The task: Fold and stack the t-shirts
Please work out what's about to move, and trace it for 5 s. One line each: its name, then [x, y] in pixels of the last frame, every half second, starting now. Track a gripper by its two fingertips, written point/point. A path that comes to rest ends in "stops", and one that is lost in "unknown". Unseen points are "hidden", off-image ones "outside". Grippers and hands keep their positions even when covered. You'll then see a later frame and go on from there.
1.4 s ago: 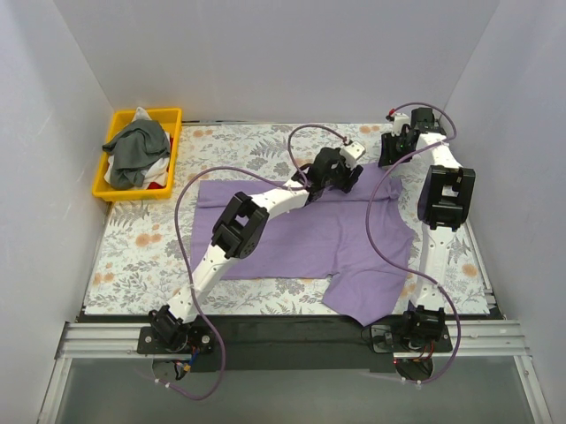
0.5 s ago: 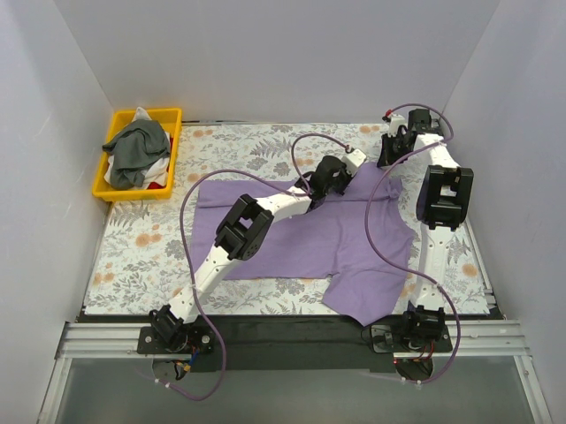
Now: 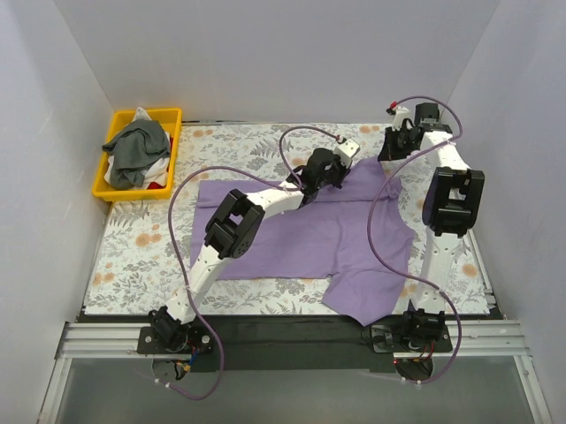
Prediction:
purple t-shirt: [313, 234] [312, 235] [312, 236] [311, 238] [311, 238] [311, 238] [311, 238] [312, 227] [311, 216] stops
robot's left gripper: [349, 170]/[351, 171] [351, 172]/[352, 173] [350, 183]/[351, 185] [340, 216]/[341, 218] [328, 207]/[330, 214] [252, 172]/[258, 174] [219, 189]/[225, 190] [215, 179]/[220, 179] [209, 166]/[221, 166] [202, 210]/[213, 216] [200, 221]/[211, 228]
robot's right gripper: [379, 158]/[379, 158] [385, 162]/[385, 162] [392, 177]/[392, 177] [392, 194]/[392, 194] [391, 207]/[397, 204] [397, 177]/[404, 177] [395, 182]/[395, 182] [397, 167]/[397, 167] [396, 148]/[419, 135] [389, 253]/[397, 239] [390, 265]/[396, 251]

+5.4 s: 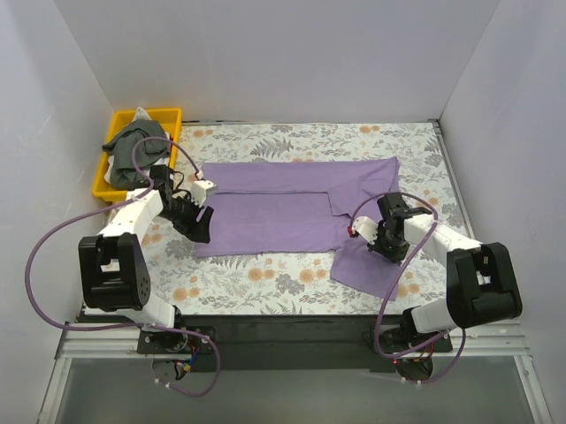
purple t-shirt: [310, 216] [310, 216] [310, 216] [310, 216] [310, 216] [310, 216] [310, 216] [311, 215] [309, 203] [306, 197] [305, 196]
robot's left gripper: [199, 232]/[210, 241] [202, 241]/[206, 252] [207, 254]/[209, 266] [206, 255]/[207, 257] [203, 249]/[205, 259] [202, 250]/[204, 261] [203, 253]/[203, 255] [200, 243]/[200, 245] [202, 216]/[202, 218] [199, 201]/[199, 203] [200, 195]/[201, 197]
robot's right gripper: [394, 260]/[394, 260] [393, 258]/[393, 258] [392, 256]/[392, 256] [392, 256]/[392, 256] [394, 255]/[394, 255] [393, 256]/[393, 256] [393, 257]/[393, 257] [400, 241]/[400, 241] [396, 204]/[396, 204] [393, 183]/[393, 183] [389, 183]/[389, 183]

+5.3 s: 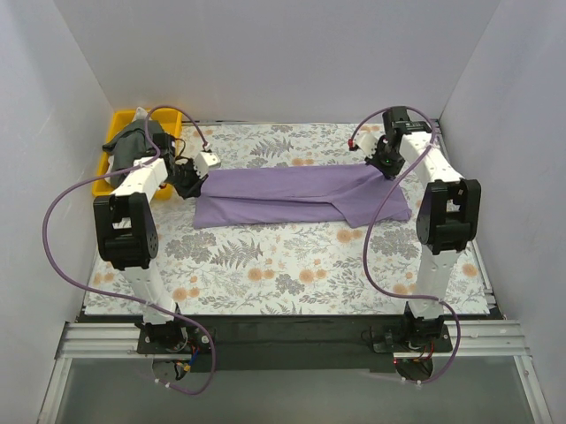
purple t-shirt: [304, 194] [304, 194] [304, 194] [304, 194] [304, 194] [305, 193] [305, 203] [305, 212] stops
robot's left gripper: [199, 194]/[200, 195] [201, 196]/[202, 198] [199, 187]/[207, 195] [202, 207]/[212, 212] [207, 216]/[218, 222] [204, 220]/[209, 223] [201, 227]/[202, 228] [201, 225]/[208, 234] [305, 226]/[306, 242] [330, 237]/[332, 252] [351, 240]/[351, 255]
robot's right gripper: [387, 177]/[387, 177] [389, 180]/[389, 180] [391, 179]/[399, 169] [405, 213]/[412, 210] [400, 218]/[407, 215] [408, 210]/[408, 210] [411, 223]/[411, 223] [410, 233]/[415, 230] [405, 226]/[410, 224] stops

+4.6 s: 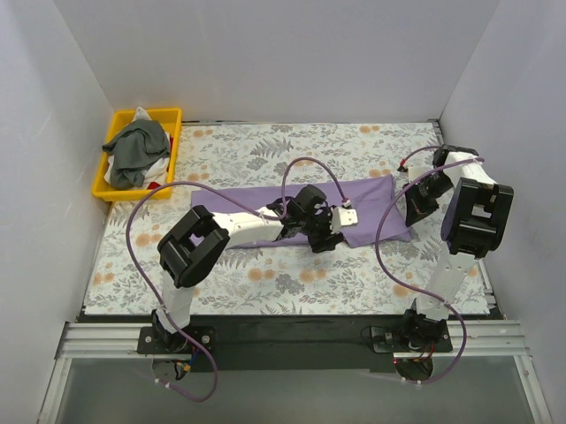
robot's left gripper: [333, 234]/[335, 249] [354, 242]/[353, 256] [352, 238]/[349, 252] [352, 234]/[347, 247] [356, 237]/[352, 246] [359, 244]/[359, 246] [362, 243]/[361, 244] [362, 242]/[361, 243] [365, 225]/[365, 227] [352, 213]/[351, 215] [346, 212]/[346, 213]
robot's right gripper: [407, 225]/[407, 225] [406, 223]/[409, 223] [406, 225]/[409, 225] [409, 225]/[412, 225] [409, 225]/[412, 224] [405, 226]/[411, 226] [404, 228]/[408, 228] [407, 222]/[407, 222] [407, 195]/[407, 195] [392, 188]/[392, 188] [385, 188]/[385, 188]

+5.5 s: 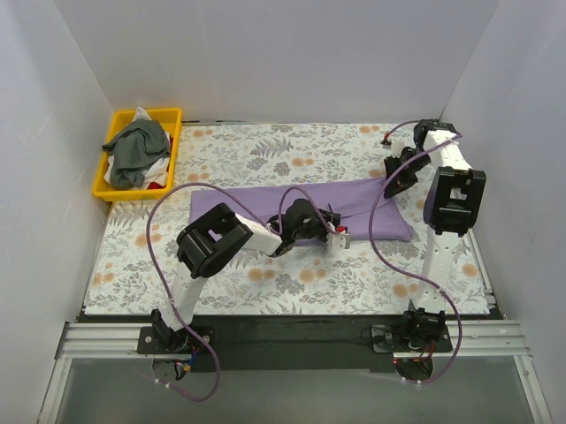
purple t-shirt: [301, 214] [301, 214] [301, 214] [293, 195] [292, 189] [295, 200] [297, 232] [298, 230] [305, 219] [299, 216] [296, 214]
robot's left gripper: [340, 216]/[340, 223] [313, 171]/[317, 180] [277, 198]/[282, 202] [250, 203]/[254, 206] [247, 212]/[251, 216] [266, 243]/[267, 247] [335, 244]/[336, 247] [289, 208]/[292, 210] [274, 212]/[277, 213] [272, 209]/[277, 210] [248, 188]/[261, 214]
robot's right gripper: [384, 197]/[387, 197] [388, 190]/[392, 189] [353, 204]/[355, 203] [342, 173]/[344, 171] [339, 131]/[347, 123] [382, 123]/[396, 116] [378, 175]/[382, 173] [356, 187]/[360, 186] [342, 159]/[345, 156] [323, 136]/[330, 127] [322, 150]/[341, 119]

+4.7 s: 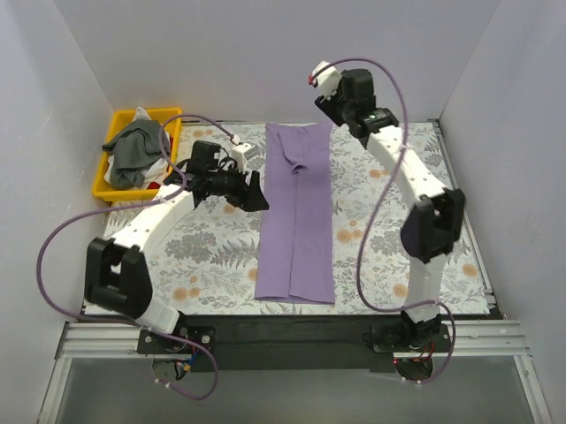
purple t-shirt: [296, 214] [296, 214] [296, 214] [296, 214] [295, 216] [294, 217] [294, 201] [294, 194] stops
robot's left gripper: [258, 200]/[270, 207] [249, 241]/[251, 270] [262, 292]/[256, 313] [265, 289]/[260, 305] [267, 296]/[266, 299] [273, 284]/[272, 287] [269, 224]/[270, 227] [270, 202]/[270, 204] [270, 192]/[270, 194] [269, 192]/[270, 194] [268, 184]/[270, 191]
robot's right gripper: [335, 110]/[351, 94] [329, 238]/[333, 206] [334, 301]/[325, 282] [332, 307]/[322, 291] [325, 295]/[325, 295] [315, 274]/[315, 274] [320, 227]/[320, 227] [318, 201]/[318, 201] [316, 193]/[316, 193] [317, 194]/[317, 194] [320, 195]/[318, 182]

